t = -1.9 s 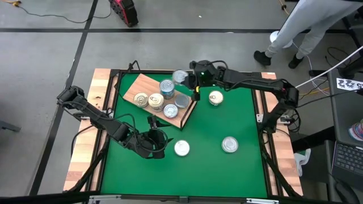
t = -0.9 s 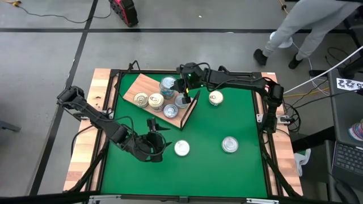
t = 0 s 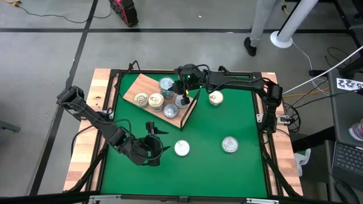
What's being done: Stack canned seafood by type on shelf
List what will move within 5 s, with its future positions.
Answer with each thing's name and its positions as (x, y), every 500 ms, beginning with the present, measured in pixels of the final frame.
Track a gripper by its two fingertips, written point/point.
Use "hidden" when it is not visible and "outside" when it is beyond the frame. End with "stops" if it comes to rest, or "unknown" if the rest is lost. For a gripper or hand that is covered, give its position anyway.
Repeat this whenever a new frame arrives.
robot's left gripper: (169, 134)/(170, 146) (169, 134)/(170, 147) (169, 134)/(170, 147) (169, 134)/(170, 147) (169, 134)/(170, 147) (178, 146)/(177, 159) (181, 151)/(179, 162) (180, 152)/(178, 162) (180, 151)/(178, 159) (180, 152)/(180, 154) (180, 153)/(180, 153)
robot's right gripper: (169, 89)/(169, 89) (169, 89)/(169, 89) (169, 90)/(169, 88) (170, 88)/(170, 84) (178, 98)/(178, 95) (200, 136)/(199, 132) (205, 157)/(203, 153) (202, 161)/(200, 157) (200, 162)/(199, 158) (199, 162)/(197, 158) (198, 162)/(195, 153)

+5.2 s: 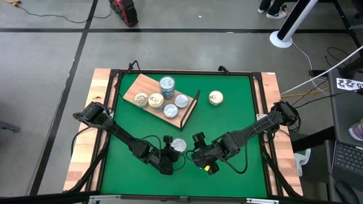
robot's left gripper: (180, 153)/(180, 153) (182, 151)/(182, 151) (182, 151)/(182, 152) (182, 152)/(182, 152) (182, 151)/(182, 151) (182, 151)/(182, 151) (182, 150)/(182, 151) (182, 150)/(182, 152) (180, 145)/(179, 154) (178, 146)/(177, 155) (177, 145)/(176, 154)
robot's right gripper: (197, 160)/(194, 150) (191, 160)/(188, 151) (187, 155)/(184, 146) (186, 155)/(183, 146) (185, 154)/(182, 146) (184, 152)/(181, 144) (183, 150)/(182, 146) (184, 151)/(182, 146) (184, 153)/(183, 148) (182, 152)/(182, 147) (179, 153)/(178, 148)

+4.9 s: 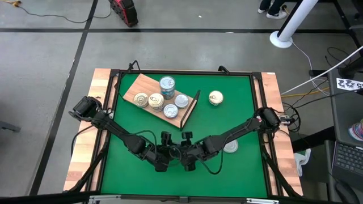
shiny silver can: (176, 147) (176, 145) (176, 140) (176, 140) (176, 139) (176, 139) (176, 139) (176, 141) (176, 143) stops
robot's left gripper: (177, 145)/(176, 154) (177, 147)/(176, 152) (176, 147)/(176, 150) (176, 148)/(175, 150) (176, 145)/(175, 150) (176, 145)/(175, 150) (175, 147)/(175, 147) (175, 147)/(175, 147) (176, 148)/(176, 148) (179, 148)/(179, 148) (180, 149)/(180, 150)
robot's right gripper: (179, 153)/(179, 148) (178, 154)/(178, 148) (182, 152)/(182, 144) (183, 151)/(183, 142) (183, 152)/(183, 143) (188, 153)/(187, 145) (183, 155)/(182, 148) (182, 150)/(181, 143) (180, 151)/(179, 143) (180, 151)/(179, 143) (179, 151)/(179, 146)

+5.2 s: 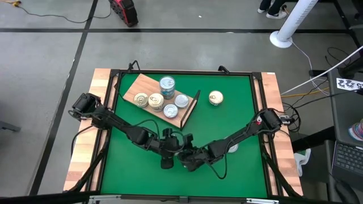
shiny silver can: (177, 145) (178, 148) (178, 150) (178, 151) (177, 150) (171, 147) (149, 130) hidden hidden hidden hidden
robot's left gripper: (180, 149)/(180, 151) (178, 144)/(177, 154) (177, 145)/(176, 154) (175, 146)/(173, 155) (174, 148)/(173, 154) (169, 145)/(168, 151) (148, 130)/(149, 135) (137, 109)/(140, 114) (137, 86)/(140, 91) (140, 76)/(143, 80) (144, 78)/(146, 83)
robot's right gripper: (179, 153)/(179, 148) (178, 154)/(179, 148) (178, 154)/(179, 149) (177, 155)/(178, 150) (177, 155)/(178, 149) (179, 155)/(180, 146) (185, 148)/(186, 138) stops

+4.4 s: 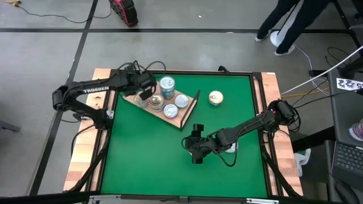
robot's left gripper: (141, 76)/(144, 81) (143, 78)/(145, 83) (144, 78)/(146, 83) (142, 75)/(145, 80) (140, 76)/(143, 81) (140, 79)/(143, 84) (141, 80)/(145, 86) (142, 81)/(146, 87) (142, 74)/(145, 82) (142, 75)/(145, 83) (149, 94)/(151, 103)
robot's right gripper: (186, 147)/(187, 138) (186, 147)/(187, 138) (187, 147)/(187, 138) (186, 147)/(187, 138) (186, 147)/(187, 138) (186, 148)/(186, 138) (186, 148)/(186, 138) (186, 148)/(186, 138) (190, 144)/(191, 135) (211, 119)/(213, 110) (216, 108)/(217, 100)

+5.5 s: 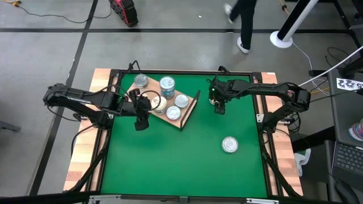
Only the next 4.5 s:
gold-lidded can with red and white label: (216, 98) (215, 98) (215, 98) hidden (214, 103) (211, 113) (205, 129) (202, 135) (200, 139) (198, 142)
robot's left gripper: (149, 104)/(151, 113) (152, 107)/(154, 116) (152, 107)/(154, 116) (152, 107)/(154, 116) (155, 107)/(157, 116) (157, 110)/(159, 119) (167, 123)/(168, 133) (189, 144)/(187, 153) (198, 149)/(195, 156) (198, 145)/(196, 153)
robot's right gripper: (215, 105)/(217, 98) (216, 106)/(218, 98) (216, 104)/(217, 101) (216, 103)/(216, 103) (213, 105)/(213, 105) (210, 117)/(210, 117) (205, 135)/(205, 135) (202, 146)/(202, 146) stops

